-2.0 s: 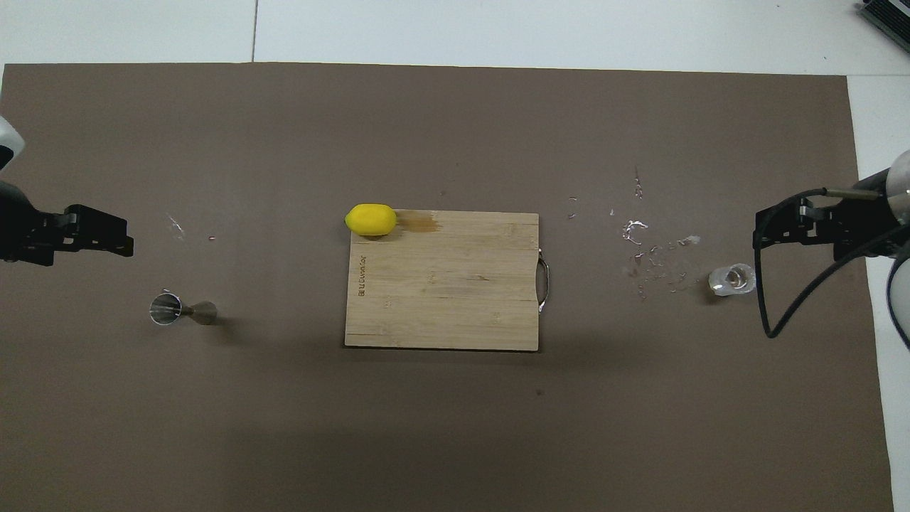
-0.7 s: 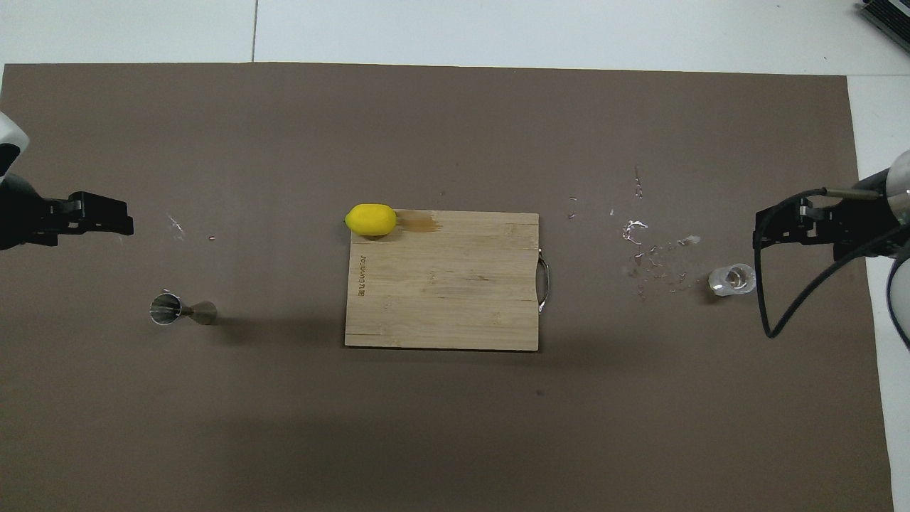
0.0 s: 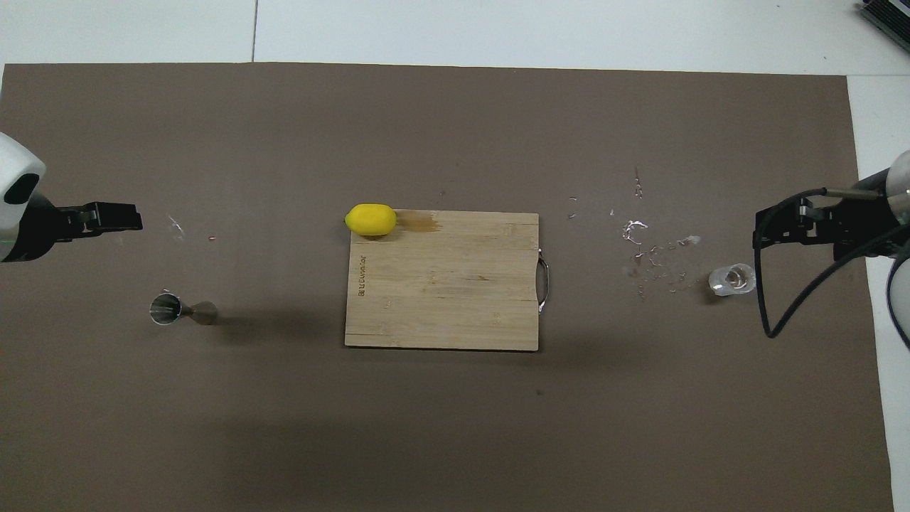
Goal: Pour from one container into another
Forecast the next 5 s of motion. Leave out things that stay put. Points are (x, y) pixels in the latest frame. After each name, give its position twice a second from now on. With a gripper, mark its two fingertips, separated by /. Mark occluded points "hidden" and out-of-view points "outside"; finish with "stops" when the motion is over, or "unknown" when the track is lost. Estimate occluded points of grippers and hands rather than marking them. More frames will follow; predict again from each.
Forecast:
robot's left gripper: (134, 220)/(68, 232) (142, 224)/(77, 235) (186, 245)/(120, 254) (169, 254)/(113, 269) (176, 270)/(142, 255) (141, 297)/(132, 260) (114, 311)/(117, 260) (116, 343)/(121, 288) (148, 345)/(153, 292) (156, 340)/(161, 285) (166, 336)/(171, 282)

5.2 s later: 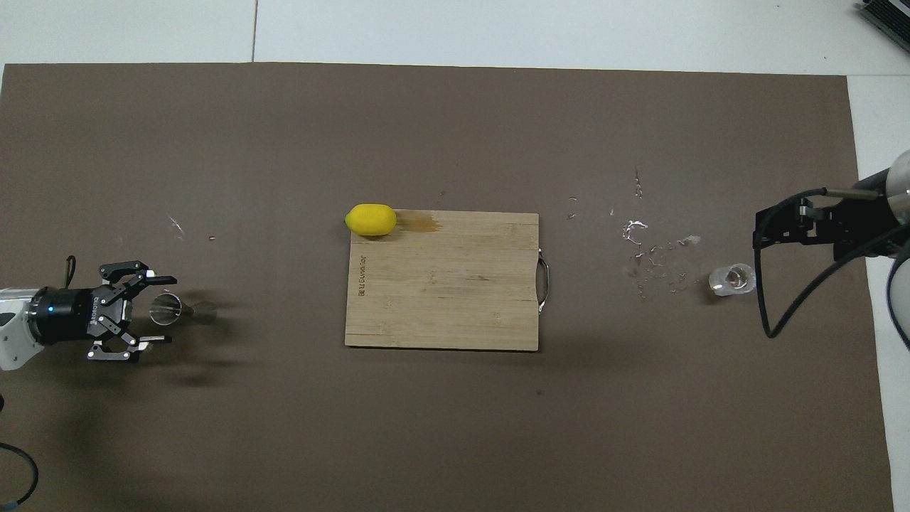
metal jigger: (175, 309) (173, 307) (182, 298) (250, 273) (319, 261) (414, 257) (473, 265) (481, 265) (475, 265) stops
robot's left gripper: (168, 335)/(173, 281) (177, 321)/(179, 291) (187, 310)/(189, 280) (257, 284)/(261, 253) (338, 272)/(342, 241) (427, 268)/(424, 238) (501, 276)/(492, 247) (495, 273)/(485, 244) (493, 278)/(479, 240) (478, 283)/(458, 232) (409, 305)/(396, 251)
robot's right gripper: (835, 251)/(758, 241) (835, 251)/(758, 241) (835, 251)/(758, 241) (835, 251)/(758, 241) (835, 251)/(758, 241) (835, 251)/(758, 241) (837, 251)/(760, 240) (836, 242)/(766, 214) (795, 248)/(754, 198) (789, 249)/(775, 194) (779, 268)/(777, 217)

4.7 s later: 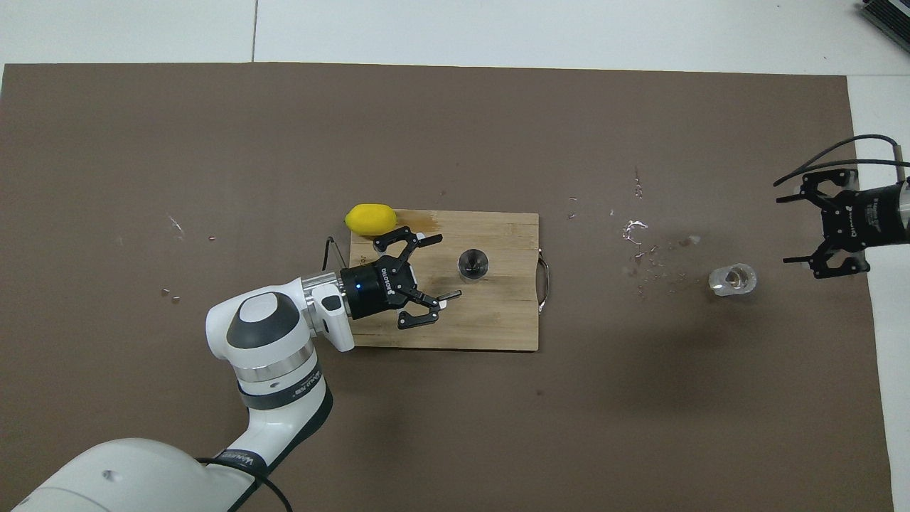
small clear glass: (732, 280) (732, 280) (732, 280) (732, 280) (732, 278) (731, 266) (695, 257) (633, 247) (575, 239) (538, 242) (524, 244)
robot's left gripper: (459, 288)/(441, 237) (379, 315)/(370, 259) (262, 347)/(273, 287) (144, 352)/(159, 288) (87, 340)/(77, 283) (45, 333)/(10, 288) (37, 302)/outside (8, 295)/outside outside (25, 251)/outside (37, 242)/outside
robot's right gripper: (787, 257)/(781, 202) (766, 273)/(767, 222) (744, 296)/(746, 249) (726, 297)/(727, 256) (718, 292)/(719, 264) (717, 280)/(718, 253) (676, 272)/(677, 244) (620, 263)/(622, 235) (559, 255)/(564, 227) (525, 259)/(529, 230) (513, 264)/(517, 235)

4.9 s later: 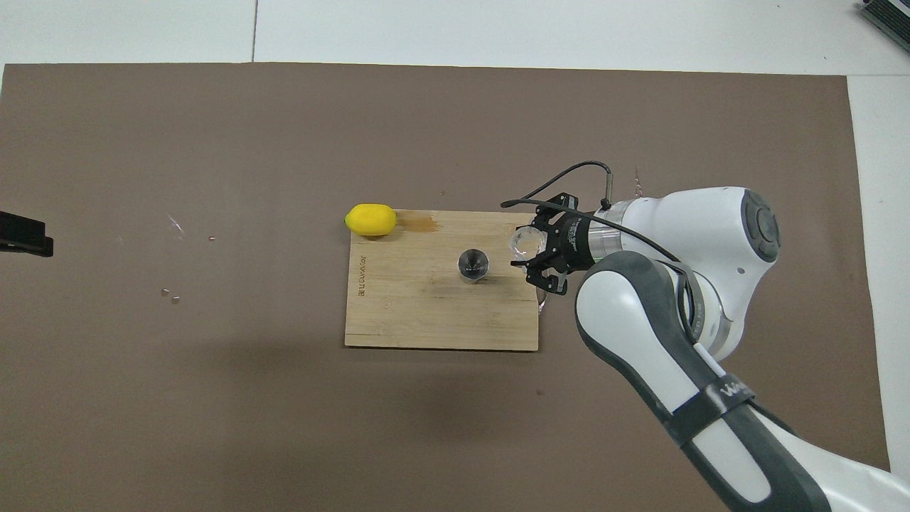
small clear glass: (528, 243) (514, 246) (504, 251) (496, 255) (492, 259) (491, 260) (491, 260) (491, 260) (491, 260) (492, 260) (499, 254)
robot's left gripper: (41, 245)/outside (38, 237)/outside (42, 236)/outside (43, 239)/outside (49, 236)/outside (73, 231)/outside (88, 231)/(12, 247) (107, 231)/(30, 244) stops
robot's right gripper: (515, 263)/(519, 234) (506, 263)/(511, 234) (497, 265)/(501, 236) (495, 269)/(497, 240) (494, 272)/(494, 242) (497, 271)/(495, 241) (497, 270)/(496, 241) (497, 270)/(496, 241) (497, 270)/(496, 241) (497, 270)/(496, 241) (504, 266)/(503, 236)

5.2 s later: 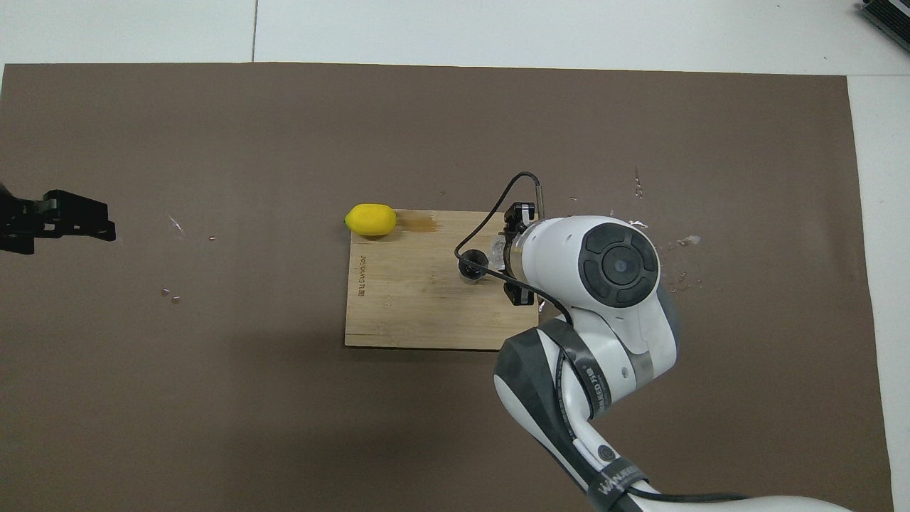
small clear glass: (502, 252) (519, 241) (548, 235) (603, 240) (662, 251) (691, 260) (715, 268) (716, 273) stops
robot's right gripper: (506, 264)/(507, 235) (509, 261)/(513, 232) (537, 251)/(543, 223) (591, 258)/(592, 230) (672, 267)/(671, 239) (699, 278)/(698, 250) (704, 281)/(703, 254) (703, 286)/(704, 260) (702, 291)/(702, 265) (730, 303)/(734, 254) (760, 317)/(755, 266)

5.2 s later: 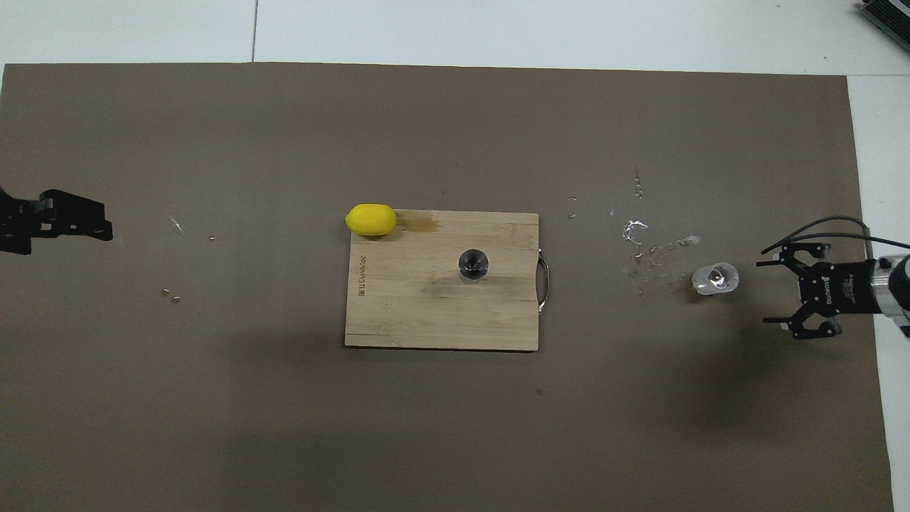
robot's right gripper: (766, 316)/(759, 265) (769, 299)/(760, 247) (757, 291)/(741, 241) (740, 290)/(707, 245) (718, 276)/(674, 238) (729, 247)/(667, 226) (819, 217)/(747, 200) (844, 234)/(768, 218) (827, 227)/(752, 214) (814, 241)/(741, 229) (814, 245)/(741, 232)

